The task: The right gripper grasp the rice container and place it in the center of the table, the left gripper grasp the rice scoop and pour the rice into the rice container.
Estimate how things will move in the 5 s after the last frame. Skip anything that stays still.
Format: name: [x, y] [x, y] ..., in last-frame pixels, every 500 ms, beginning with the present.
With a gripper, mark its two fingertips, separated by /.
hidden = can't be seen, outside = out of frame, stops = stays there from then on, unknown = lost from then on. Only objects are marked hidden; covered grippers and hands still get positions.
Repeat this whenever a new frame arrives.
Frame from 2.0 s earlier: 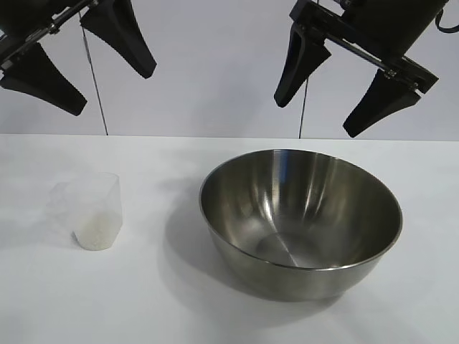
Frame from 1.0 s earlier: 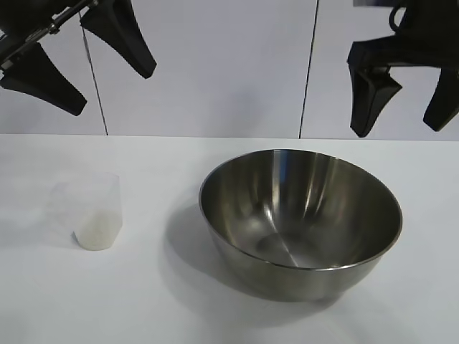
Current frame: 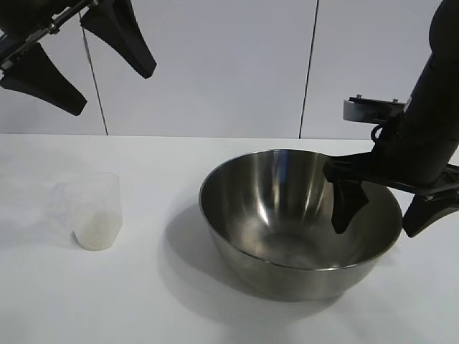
steel bowl: [301, 224] [293, 224] [301, 216] [293, 190] [259, 201] [229, 211] [230, 219] stops
robot's left gripper: [91, 106]/[134, 82] [91, 106]/[134, 83] [91, 106]/[134, 83] [92, 103]/[135, 80] [92, 103]/[135, 80] [92, 103]/[135, 80] [92, 103]/[135, 80] [92, 103]/[136, 80] [89, 72]/[126, 59] [27, 36]/[71, 45] outside/[17, 9]
robot's right gripper: [355, 233]/[401, 237] [371, 237]/[373, 238] [375, 228]/[375, 228] [371, 204]/[372, 204] [321, 208]/[322, 208] [304, 213]/[306, 213] [281, 188]/[321, 199] [316, 109]/[361, 124] [335, 102]/[381, 118] stops

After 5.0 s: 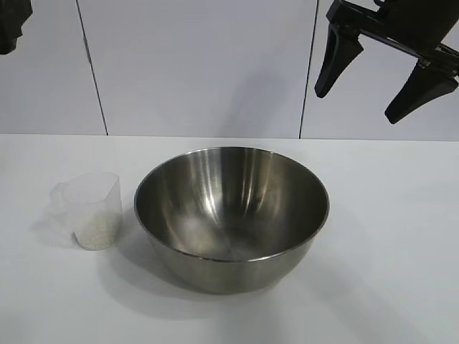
clear plastic measuring cup: [90, 210] [90, 210] [90, 210] [90, 210] [90, 210] [90, 210] [90, 210] [90, 210] [93, 208] [79, 201] [91, 168]
robot's left gripper: outside/[17, 9] outside/[40, 130] outside/[18, 200] [2, 235]/[40, 253] [12, 235]/[49, 250] [18, 223]/[54, 236] [25, 222]/[59, 233] [39, 215]/[72, 226] [42, 194]/[75, 205] [65, 191]/[66, 191] [73, 149]/[73, 150]

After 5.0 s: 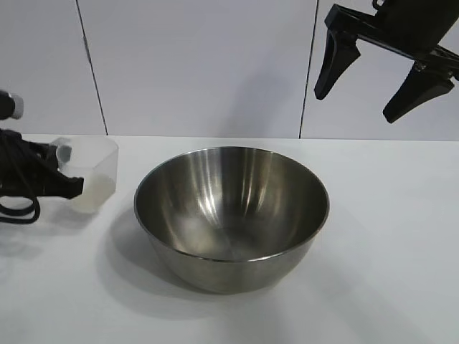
clear plastic measuring cup: [87, 173] [131, 112] [202, 107] [212, 150] [215, 165] [211, 134] [211, 128] [221, 128] [237, 120] [260, 104] [204, 61]
robot's left gripper: [74, 159]/[74, 159] [109, 83]/[109, 84] [199, 77]/[199, 77] [230, 119]/[230, 119] [243, 136]/[243, 137] [251, 103]/[251, 103] [243, 100]/[243, 100] [262, 109]/[262, 110] [269, 104]/[268, 104] [271, 79]/[271, 79] [186, 37]/[186, 37]
robot's right gripper: [334, 102]/[378, 116] [333, 104]/[377, 118] [334, 104]/[377, 118] [335, 106]/[377, 119] [337, 109]/[379, 123] stops

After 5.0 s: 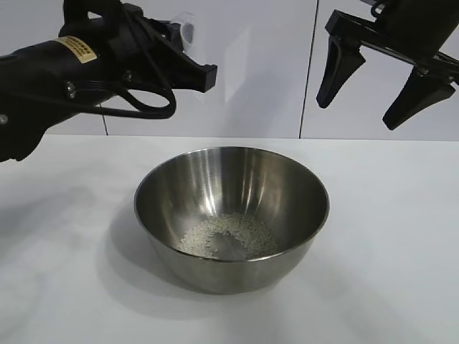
clear plastic measuring cup: [212, 57] [119, 103] [90, 175] [90, 190] [95, 189] [100, 189] [98, 196] [98, 197] [101, 198] [107, 200] [108, 201]
robot's left gripper: [191, 37]/[191, 37] [96, 90]/[97, 90] [74, 158]/[74, 158] [85, 175]/[85, 175] [87, 174]/[87, 174] [87, 175]/[89, 176] [87, 179]/[92, 181] [85, 183]/[90, 184] [84, 189]/[89, 190] [57, 198]/[88, 206] [33, 246]/[66, 258]

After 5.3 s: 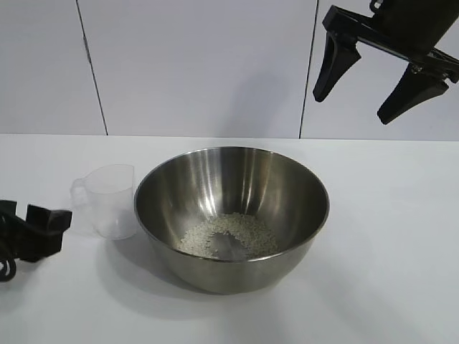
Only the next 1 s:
robot's left gripper: [29, 218]/[64, 226] [21, 127]/[61, 126] [28, 77]/[81, 61]

